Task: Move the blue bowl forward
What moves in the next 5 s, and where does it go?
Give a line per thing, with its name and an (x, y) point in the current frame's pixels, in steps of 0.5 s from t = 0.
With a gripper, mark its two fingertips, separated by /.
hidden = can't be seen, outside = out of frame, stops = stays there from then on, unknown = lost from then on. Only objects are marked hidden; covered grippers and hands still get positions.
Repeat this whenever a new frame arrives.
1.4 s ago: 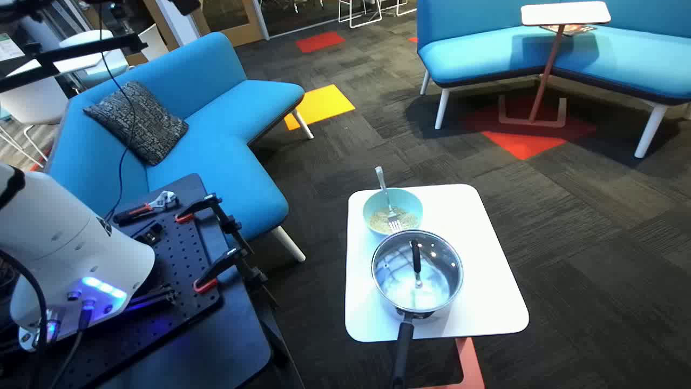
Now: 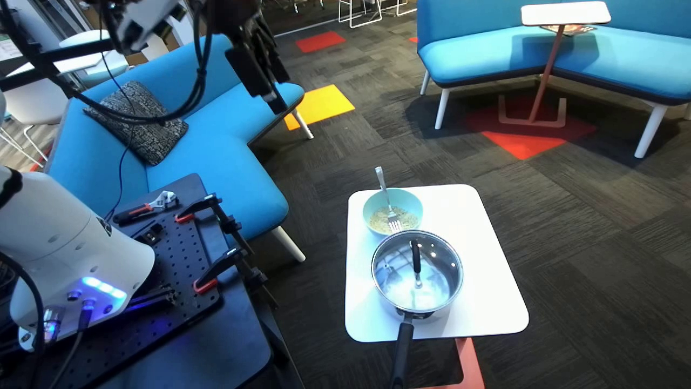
light blue bowl: (393, 213) (393, 213) (393, 213) (393, 213) (393, 213) (393, 213) (393, 213) (393, 213) (394, 214) (406, 207) (422, 199)
silver fork: (388, 202) (388, 202) (388, 202) (388, 202) (388, 202) (388, 202) (388, 202) (389, 202) (390, 202) (402, 195) (417, 186)
gripper: (284, 107)/(285, 79) (292, 131)/(298, 103) (307, 182)/(329, 151) (317, 212)/(345, 190) (321, 216)/(349, 195) (335, 217)/(366, 199) (343, 235)/(375, 218) (352, 241)/(375, 229) (366, 233)/(370, 231) (373, 224)/(375, 223) (382, 211)/(384, 209)

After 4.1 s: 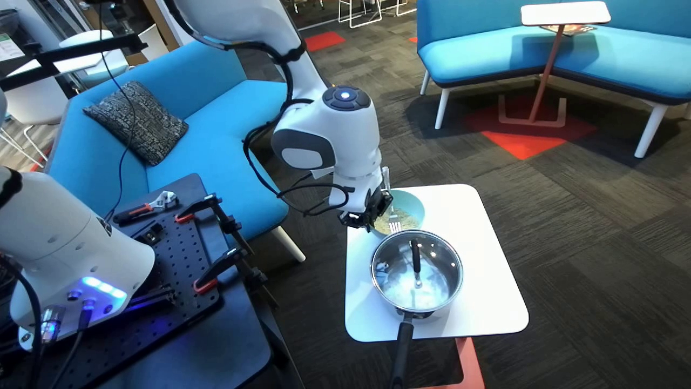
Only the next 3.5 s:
light blue bowl: (394, 214) (410, 205) (426, 196) (442, 188) (451, 191) stops
silver fork: (391, 202) (406, 193) (421, 184) (436, 175) (445, 179) stops
gripper: (369, 230)/(371, 229) (373, 221)/(375, 220) (388, 207)/(390, 206) (415, 202)/(417, 200) (425, 203)/(427, 202) (427, 204)/(430, 202) (421, 211)/(440, 198) (407, 206)/(434, 184)

